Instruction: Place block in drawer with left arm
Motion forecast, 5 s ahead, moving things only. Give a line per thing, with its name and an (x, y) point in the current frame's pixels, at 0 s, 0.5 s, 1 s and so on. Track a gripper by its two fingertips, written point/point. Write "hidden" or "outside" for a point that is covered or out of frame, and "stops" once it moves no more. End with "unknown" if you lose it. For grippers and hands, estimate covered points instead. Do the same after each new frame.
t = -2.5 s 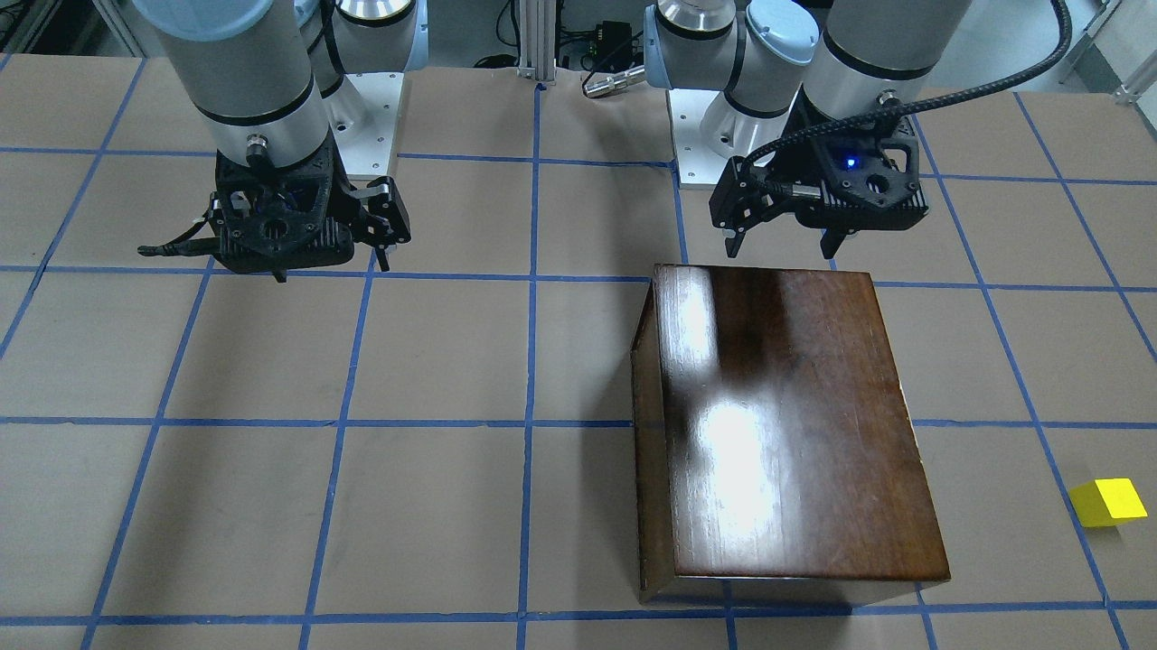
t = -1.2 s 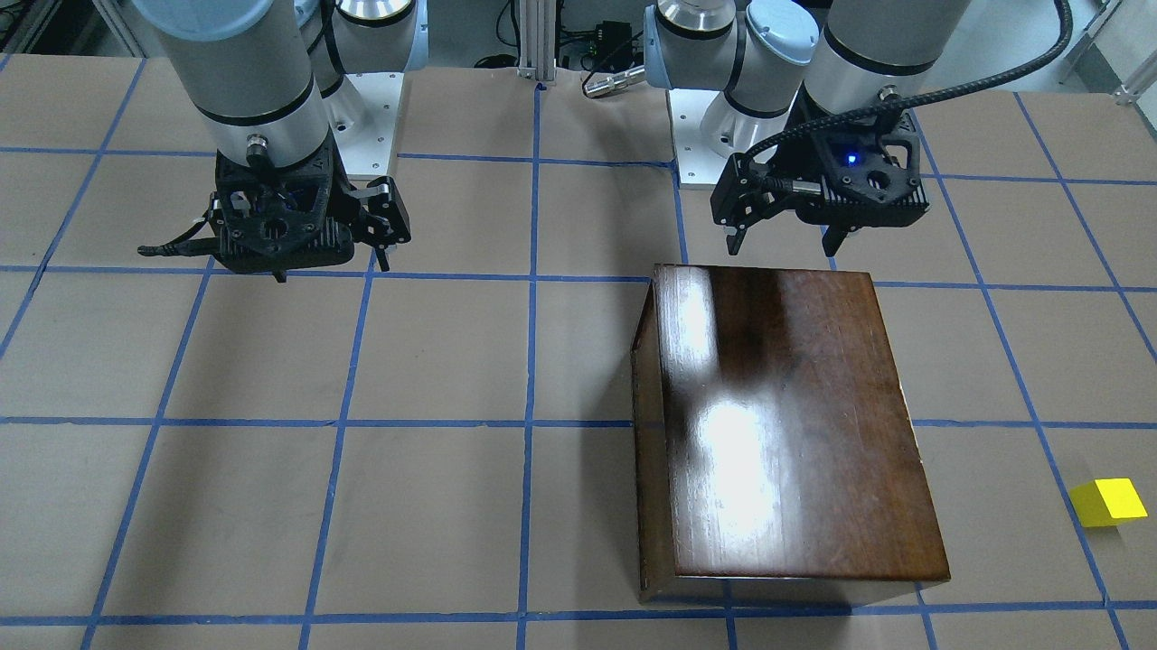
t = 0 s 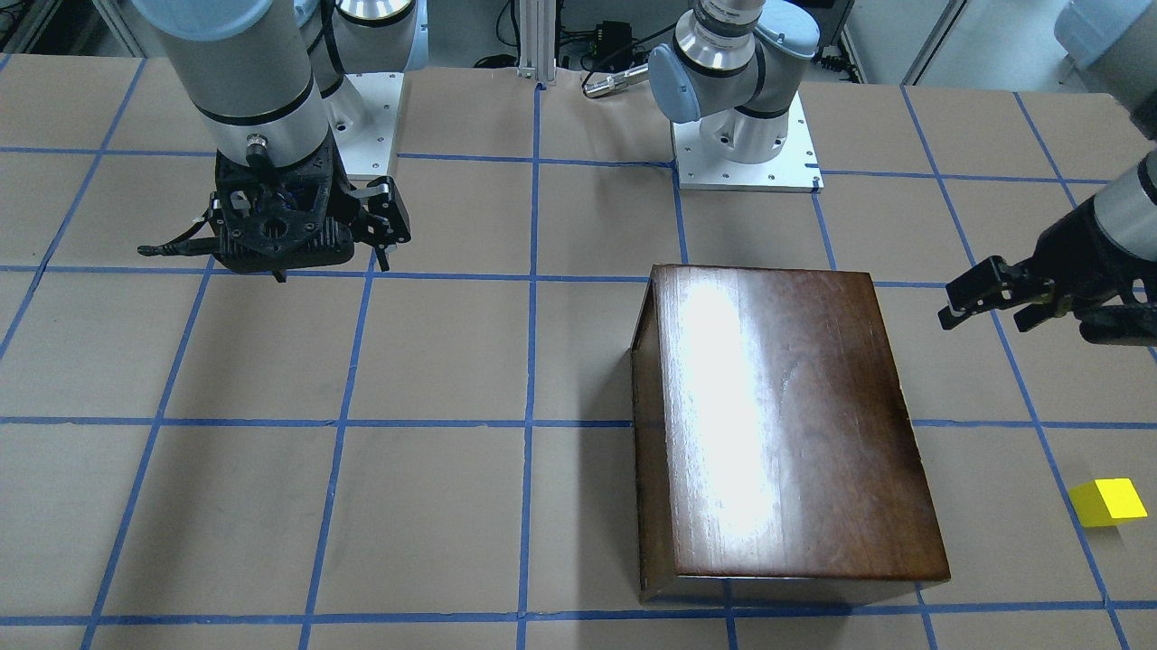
light wooden drawer with dark front: hidden hidden hidden hidden hidden hidden hidden (866, 432) (893, 433) (916, 433) (920, 433)
robot's left gripper: (1012, 322)/(940, 319) (995, 369)/(939, 362) (965, 398)/(915, 390) (943, 416)/(894, 407) (936, 426)/(888, 417) (941, 432)/(893, 424) (965, 429)/(918, 420) (1001, 416)/(956, 409) (1021, 408)/(978, 402) (1035, 400)/(993, 395) (1039, 398)/(996, 394)

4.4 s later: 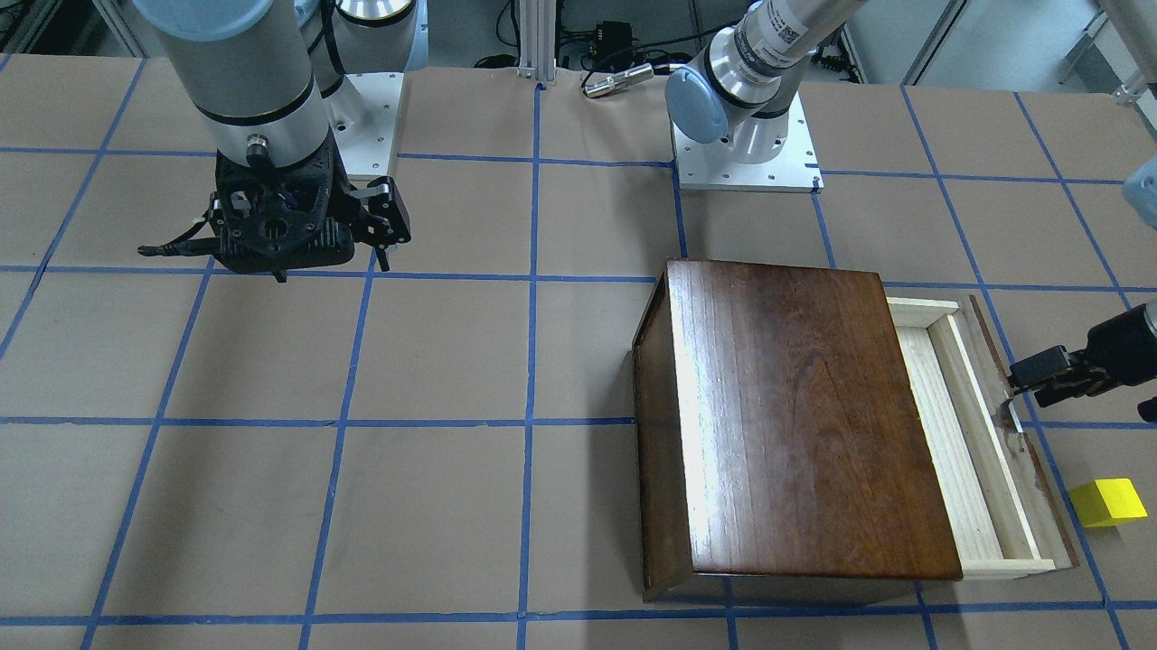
robot's left gripper: (1034, 401)/(992, 396) (1038, 399)/(996, 394) (1045, 397)/(1002, 392) (1072, 382)/(1025, 376) (1087, 319)/(1035, 310) (1082, 222)/(1019, 214) (982, 218)/(905, 220) (864, 254)/(777, 253) (838, 264)/(749, 261) (839, 259)/(749, 257) (871, 267)/(781, 261)

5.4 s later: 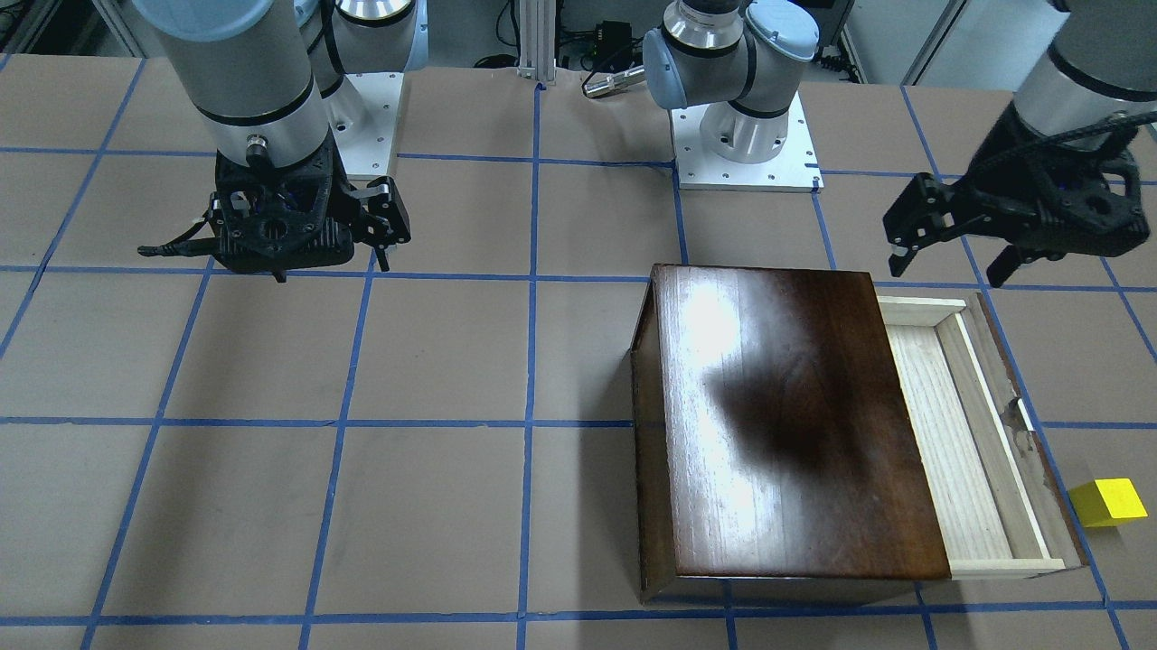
robot's left gripper: (987, 282)/(897, 272) (1115, 306)/(1029, 289) outside/(1097, 347) outside/(1122, 414) outside/(1115, 436) outside/(1118, 451) (1143, 526)/(1104, 462) (1127, 529)/(1090, 466) (1120, 530)/(1085, 469) (1108, 520)/(1087, 483) (1110, 521)/(1089, 484)

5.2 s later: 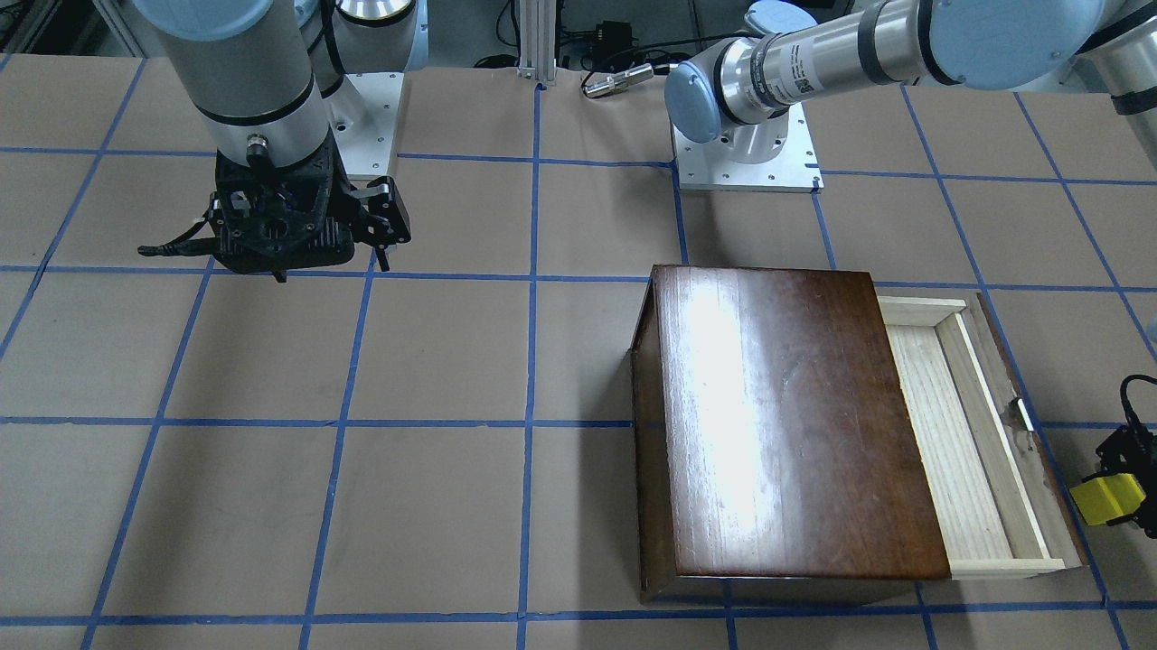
yellow block: (1106, 498) (1123, 467) (1139, 435) (1155, 404) (1099, 400) (983, 414) (949, 424) stops
robot's left gripper: (1111, 521)/(1089, 484) (1114, 521)/(1093, 484) outside/(1137, 440) (1155, 417)/(1127, 373) (1022, 420)/(1002, 376) (955, 443)/(939, 401) (980, 420)/(947, 348) (1004, 314)/(949, 244) (978, 273)/(895, 221) (891, 270)/(799, 245) (840, 259)/(750, 259)

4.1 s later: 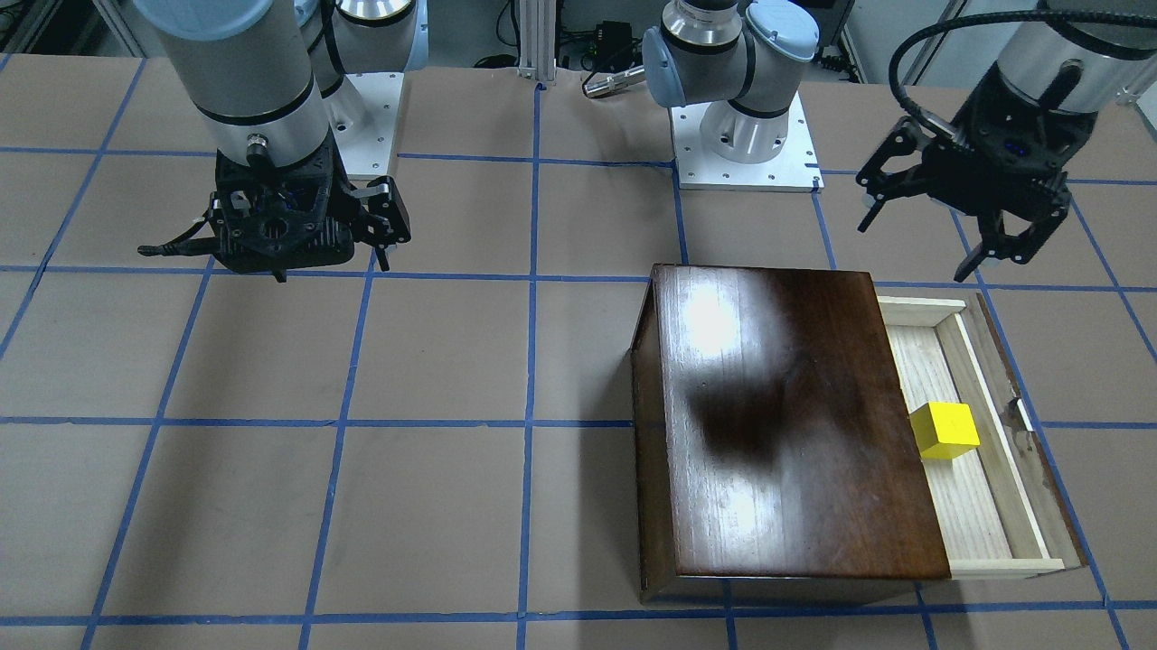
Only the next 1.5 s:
robot's left gripper: (956, 275)/(870, 228) (874, 266)/(781, 249) (836, 258)/(747, 260) (832, 258)/(743, 260)

